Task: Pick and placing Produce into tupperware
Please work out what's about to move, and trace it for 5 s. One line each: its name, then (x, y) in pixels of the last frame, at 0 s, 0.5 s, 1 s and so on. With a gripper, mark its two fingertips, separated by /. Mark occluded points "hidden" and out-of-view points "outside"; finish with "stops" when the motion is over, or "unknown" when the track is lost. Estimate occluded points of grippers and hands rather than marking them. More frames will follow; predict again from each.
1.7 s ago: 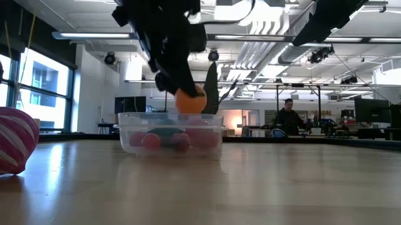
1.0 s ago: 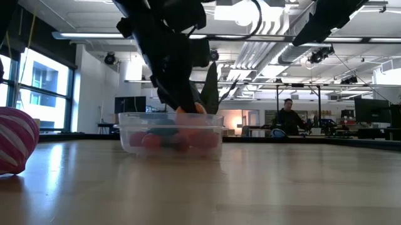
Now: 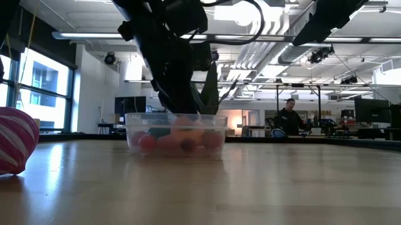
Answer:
robot's left gripper: (195, 126)/(199, 122) (181, 96)/(184, 93) (158, 79)/(158, 81) (141, 100)/(140, 100) (117, 96)/(115, 92) (71, 92)/(75, 81) (64, 91)/(68, 78) (83, 73)/(91, 39) (48, 68)/(63, 23) (42, 97)/(52, 88) (39, 109)/(37, 99)

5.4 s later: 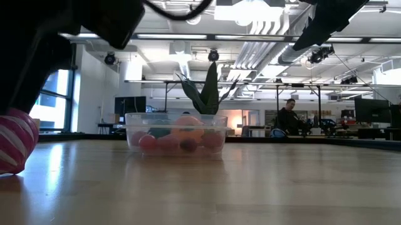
robot's left gripper: (48, 132)/(47, 129) (21, 166)/(11, 174) outside outside outside (54, 151)/(50, 159) (32, 141)/(31, 133) (24, 132)/(20, 129) (38, 47)/(10, 31) outside (20, 39)/outside

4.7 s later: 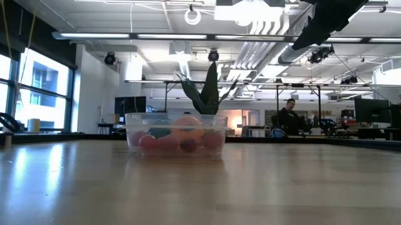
purple striped toy onion: hidden hidden hidden hidden hidden hidden (8, 141) (20, 142) (30, 142) stops
robot's left gripper: outside (18, 39)/outside outside (18, 102)/outside (27, 103)/(1, 104) outside (26, 137)/(12, 149) (48, 138)/(43, 149) (71, 137)/(79, 146) (74, 133)/(90, 146) (74, 138)/(92, 152)

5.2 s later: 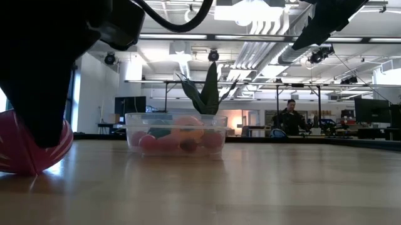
purple striped toy onion: (30, 142) (30, 142) (30, 142) (30, 142) (30, 142) (30, 141) (31, 141) (31, 141) (44, 115) (149, 40) (171, 64)
robot's left gripper: (73, 141)/(92, 155) (62, 143)/(79, 157) (65, 147)/(83, 162) (60, 157)/(76, 178) (68, 157)/(85, 174) (64, 158)/(79, 174) (64, 159)/(78, 173) (64, 159)/(78, 172) (77, 139)/(93, 149) (158, 49)/(177, 46) (170, 83)/(187, 84)

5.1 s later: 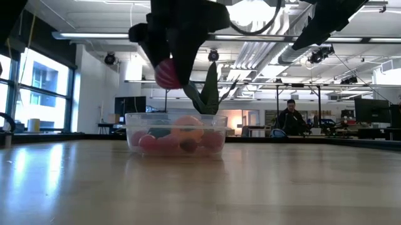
purple striped toy onion: (171, 74) (162, 97) (160, 107) (164, 106) (162, 130) stops
robot's left gripper: (168, 86)/(185, 88) (163, 106)/(179, 110) (162, 116)/(179, 120) (165, 116)/(183, 120) (165, 116)/(184, 121) (172, 80)/(191, 79) (182, 90)/(202, 85) (168, 103)/(190, 101) (168, 113)/(191, 109) (161, 122)/(190, 119) (158, 129)/(189, 126)

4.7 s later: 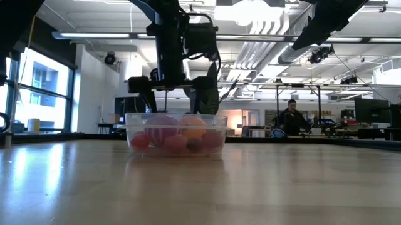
red toy tomato: hidden hidden hidden hidden hidden hidden hidden hidden (179, 92) (175, 77) (175, 100)
robot's left gripper: (158, 122)/(190, 119) (161, 130)/(192, 126) (161, 135)/(192, 132) (162, 135)/(190, 132) (167, 143)/(185, 141) (165, 143)/(183, 142) (165, 143)/(183, 141) (165, 140)/(183, 139) (166, 100)/(184, 101) (161, 77)/(183, 79) (164, 111)/(187, 113)

